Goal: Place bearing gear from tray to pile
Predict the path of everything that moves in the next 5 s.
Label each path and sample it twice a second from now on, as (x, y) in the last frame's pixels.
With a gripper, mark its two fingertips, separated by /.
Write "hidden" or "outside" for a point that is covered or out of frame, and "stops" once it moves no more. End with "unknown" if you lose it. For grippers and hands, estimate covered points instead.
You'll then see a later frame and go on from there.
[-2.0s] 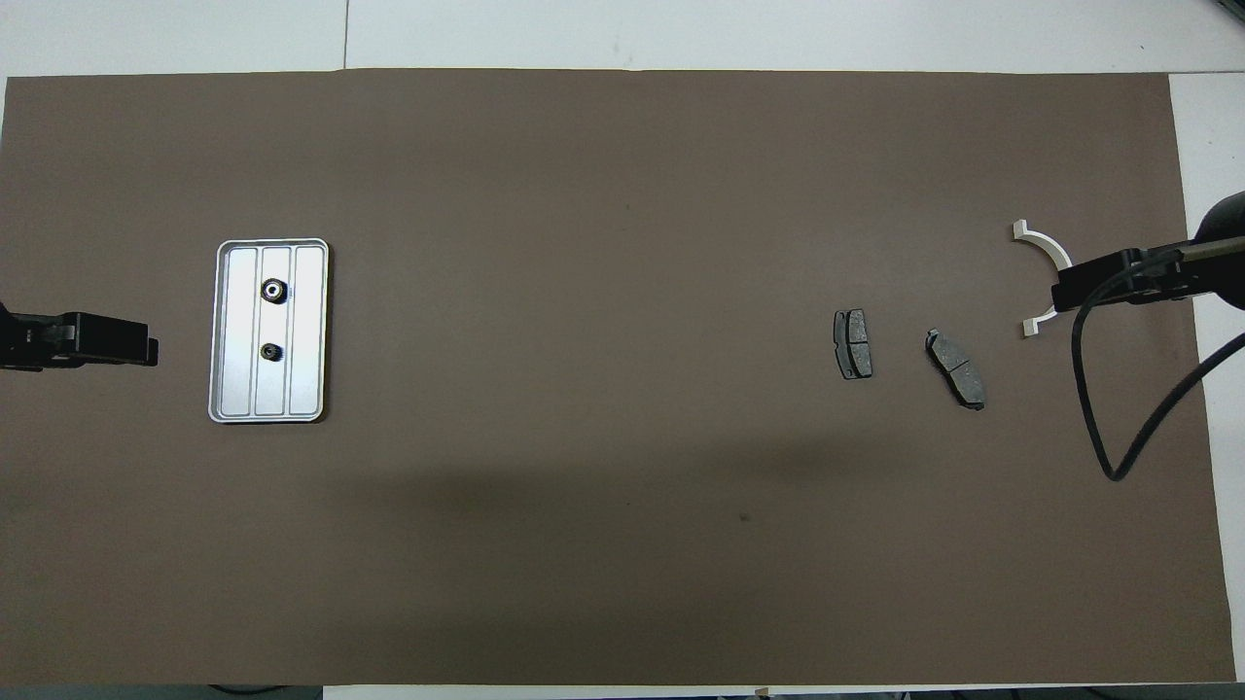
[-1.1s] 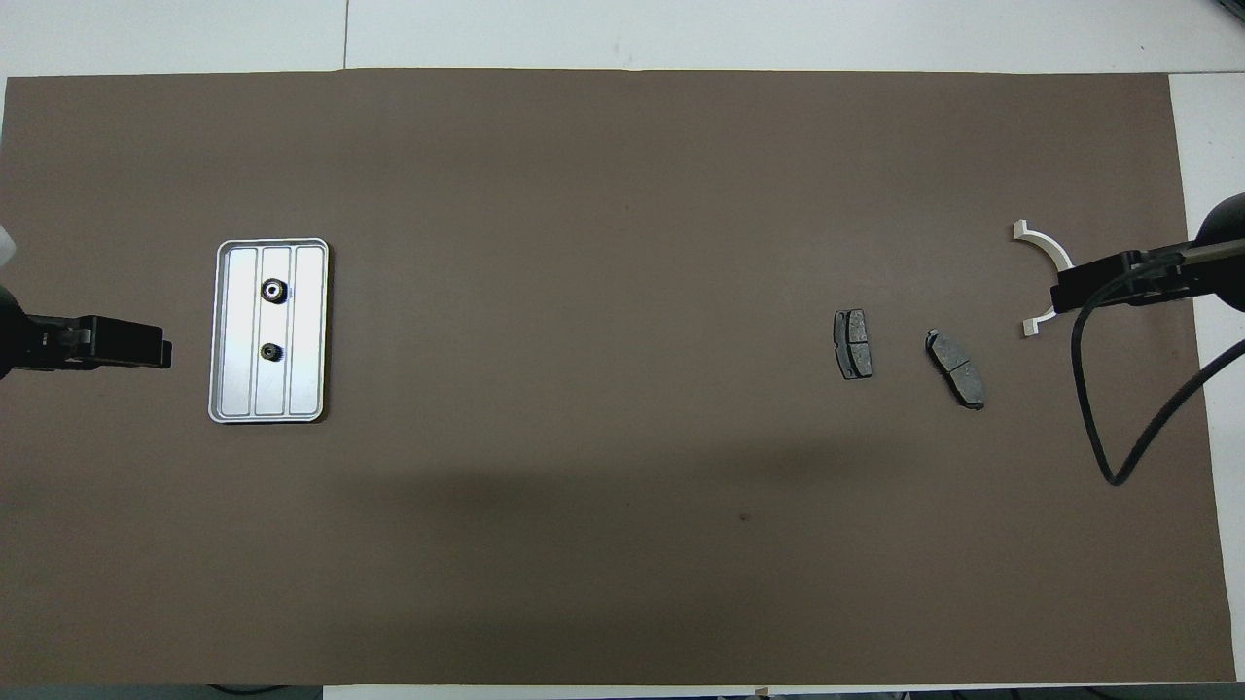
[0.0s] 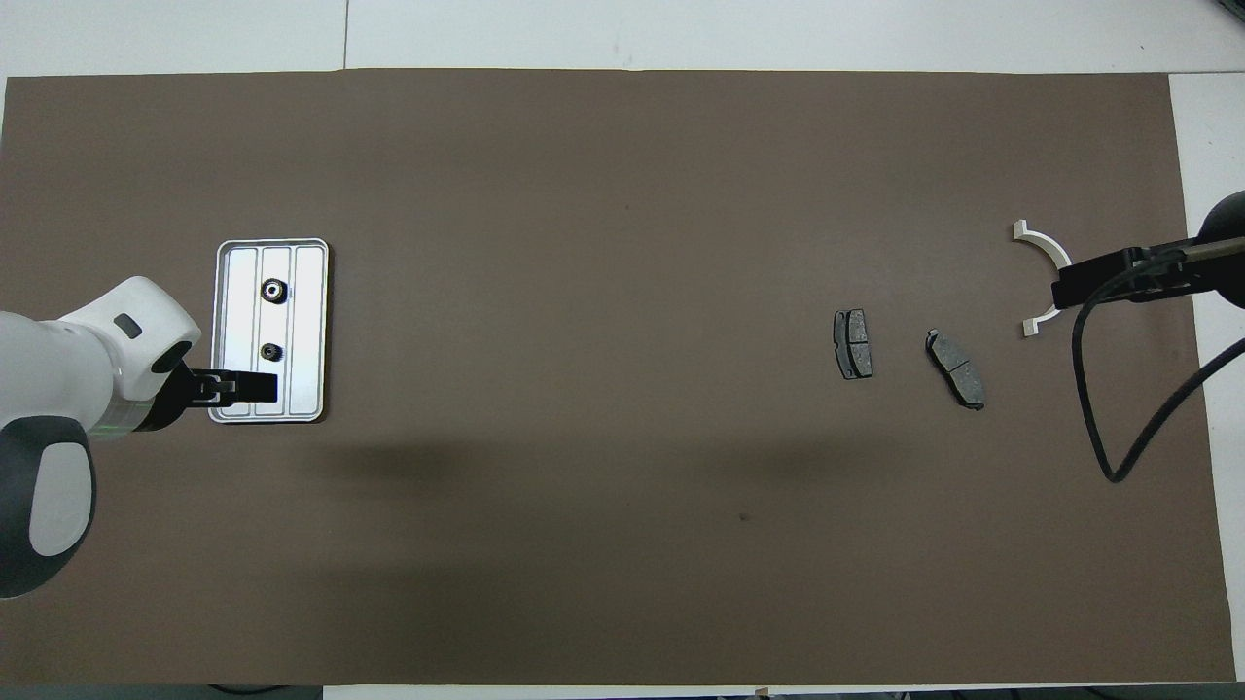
small black bearing gear: (270, 352) (270, 352) (270, 352) (270, 352) (270, 352) (270, 352) (270, 352) (240, 312) (396, 298) (580, 338) hidden
robot's left gripper: (266, 387)/(182, 390) (284, 374)/(210, 373) (288, 363)/(217, 362) (301, 361)/(233, 359) (298, 358)/(231, 355) (297, 354)/(236, 352) (274, 349)/(256, 348) (247, 325)/(228, 324) (405, 312)/(385, 317) (553, 353)/(535, 360) (606, 378)/(590, 385)

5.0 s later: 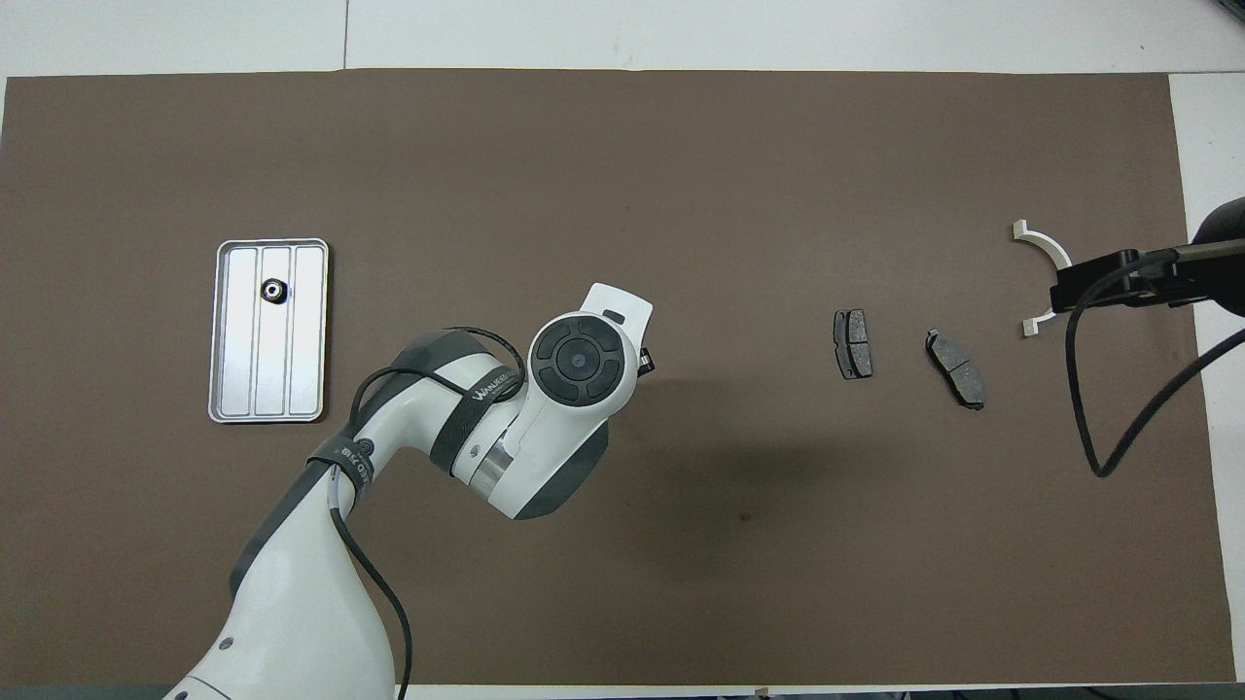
robot's left gripper: (606, 378)/(591, 385) (605, 378)/(589, 385) (604, 377)/(586, 385) (613, 359)/(556, 382) (439, 283)/(373, 300) (276, 295)/(208, 303) (272, 301)/(207, 306) (287, 286)/(225, 291) (293, 282)/(231, 286) stops
robot's right gripper: (1171, 292)/(1061, 299) (1112, 308)/(1009, 298) (1026, 322)/(931, 306) (987, 331)/(895, 312) (927, 342)/(837, 319) (801, 375)/(721, 347) (697, 408)/(628, 376) (629, 403)/(571, 373) (628, 388)/(574, 358) stops

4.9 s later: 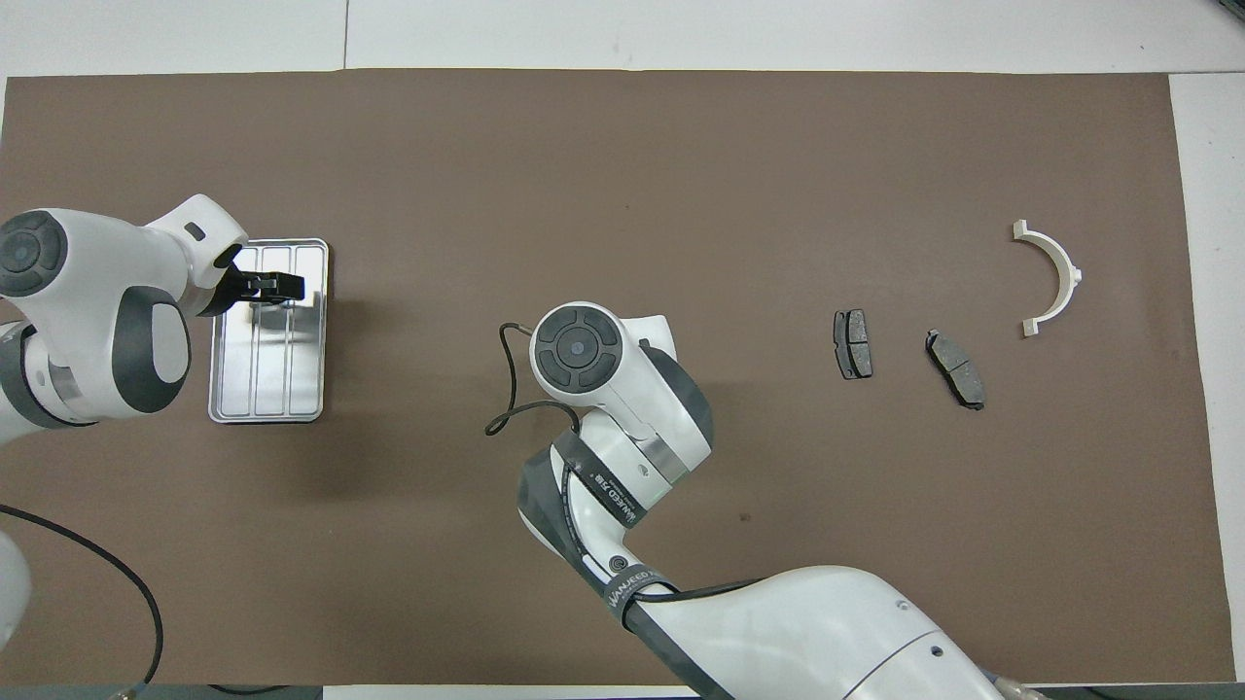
black bearing gear with silver centre: (274, 292) (274, 292) (274, 292) (261, 280) (256, 272) (296, 271) (442, 289) (567, 323) (628, 350) hidden hidden
robot's left gripper: (293, 289)/(232, 291) (294, 291)/(240, 293) (281, 291)/(257, 292) (270, 284)/(245, 285) (253, 280)/(227, 281) (270, 279)/(244, 281) (436, 294)/(411, 300) (553, 337)/(528, 345) (601, 362)/(577, 371) (619, 373)/(596, 382) (630, 382)/(606, 390)
robot's right gripper: (624, 390)/(573, 358) (623, 399)/(577, 371) (615, 396)/(580, 374) (607, 390)/(589, 379) (609, 383)/(595, 373) (651, 341)/(634, 333) (818, 274)/(795, 271) (950, 231)/(928, 233) stops

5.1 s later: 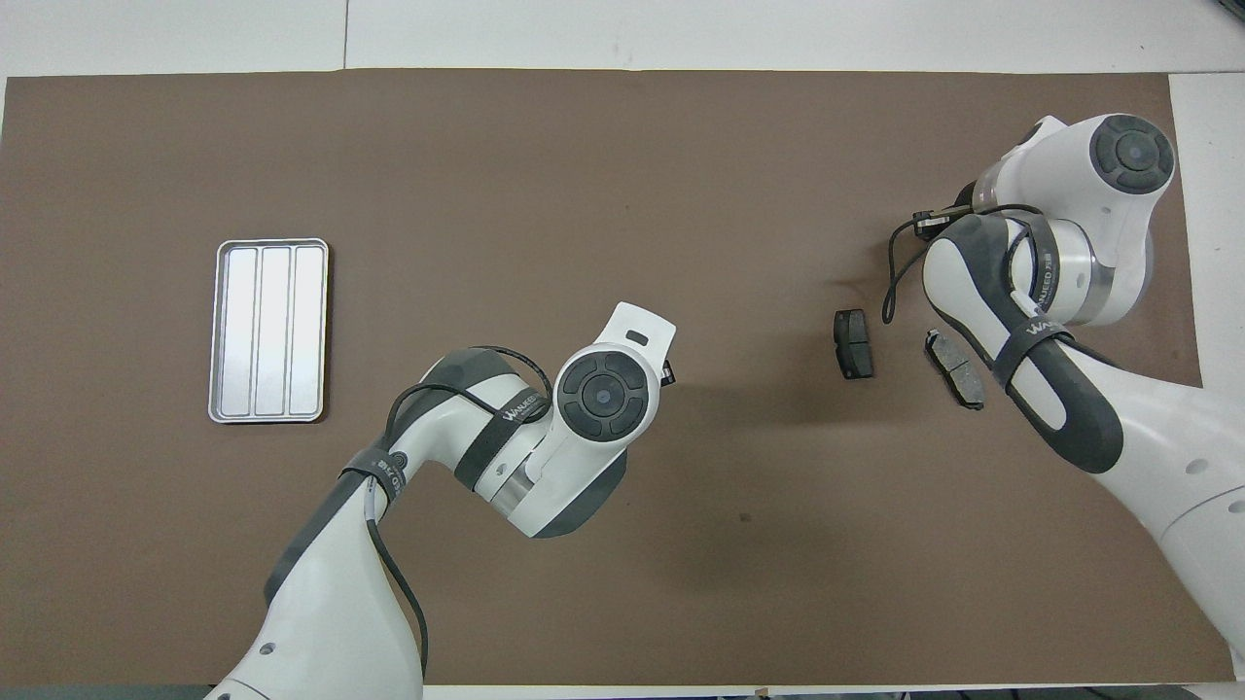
robot's left gripper: (629, 382)/(606, 391) (628, 382)/(601, 392) (638, 369)/(578, 390) (587, 313)/(520, 337) (455, 261)/(373, 280) (217, 214)/(125, 220) (93, 212)/(3, 216) (34, 268)/(31, 268) outside (52, 384)/(51, 384) (90, 396)/(7, 397)
robot's right gripper: (944, 229)/(928, 231) (946, 229)/(925, 232) (977, 220)/(910, 232) (988, 224)/(914, 239) (919, 267)/(835, 263) (761, 348)/(684, 315) (683, 390)/(615, 354) (645, 415)/(584, 383) (645, 413)/(586, 381) (644, 403)/(587, 372) (642, 397)/(597, 371)

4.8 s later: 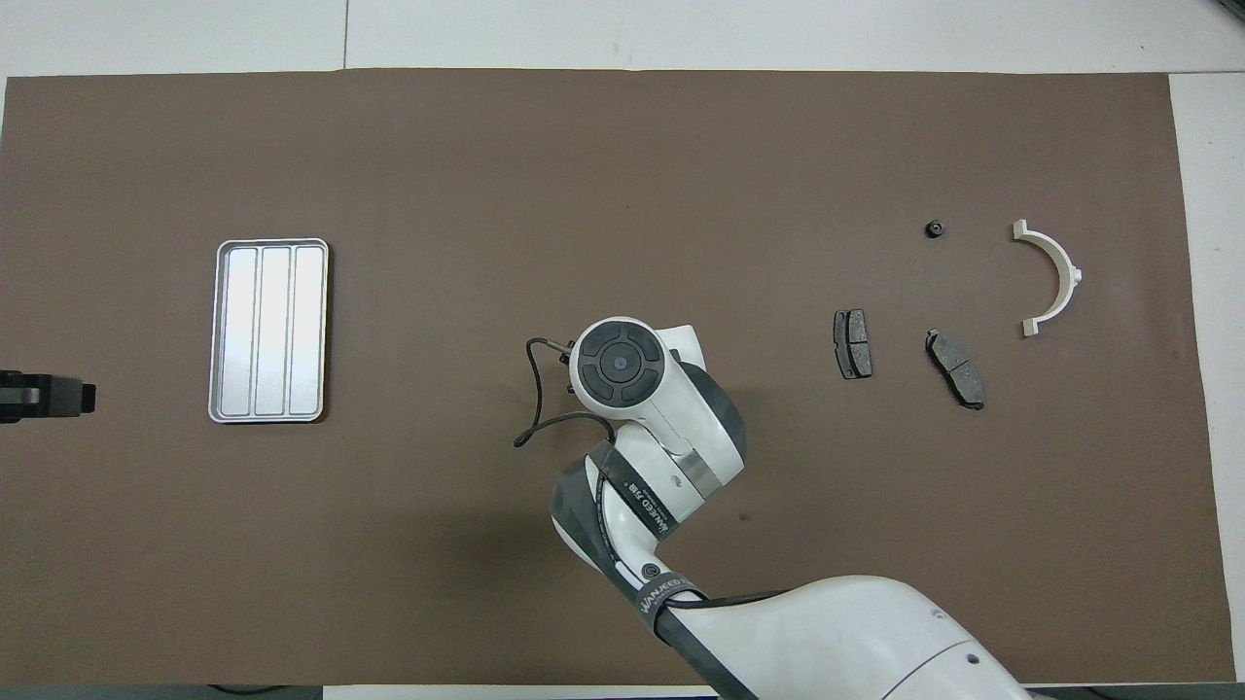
robot's left gripper: (78, 397)/(29, 397) (108, 384)/outside (130, 336)/(20, 337) (124, 334)/(14, 336) (115, 350)/(5, 352) (120, 335)/(10, 336) (144, 335)/(34, 332) (159, 337)/(50, 333) (153, 339)/(42, 334) (147, 340)/(35, 336) (139, 339)/(27, 336)
robot's right gripper: (646, 399)/(594, 369) (627, 388)/(605, 376) (632, 384)/(610, 371) (715, 319)/(688, 310) (855, 260)/(825, 259) (900, 241)/(872, 242) (893, 247)/(868, 249) (895, 246)/(870, 248) (910, 244)/(856, 248) (922, 235)/(855, 239) (948, 231)/(877, 235)

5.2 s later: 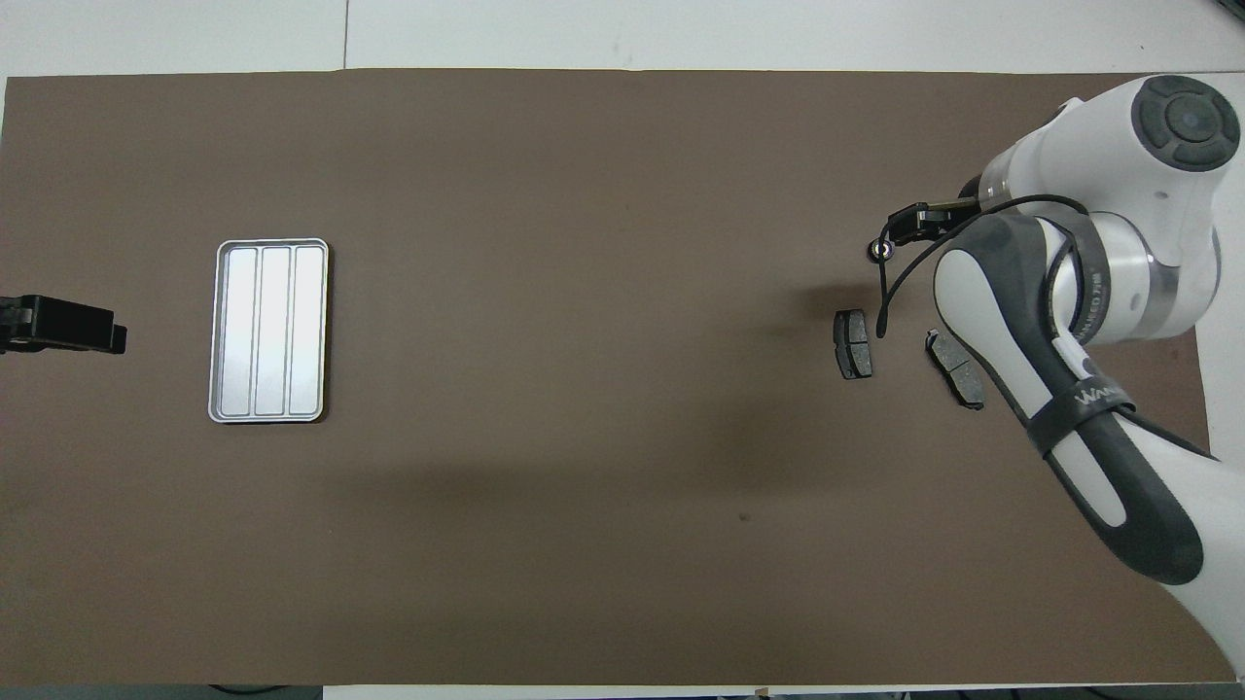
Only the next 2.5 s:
robot's left gripper: (116, 338)/(3, 339) (82, 338)/outside (82, 342)/outside (106, 349)/outside (156, 357)/(47, 354) (157, 367)/(49, 365)
robot's right gripper: (973, 234)/(899, 237) (1077, 264)/(985, 265) (1143, 336)/(1036, 340) (1157, 342)/(1050, 343) (1175, 328)/(1064, 330) (1177, 325)/(1066, 328)

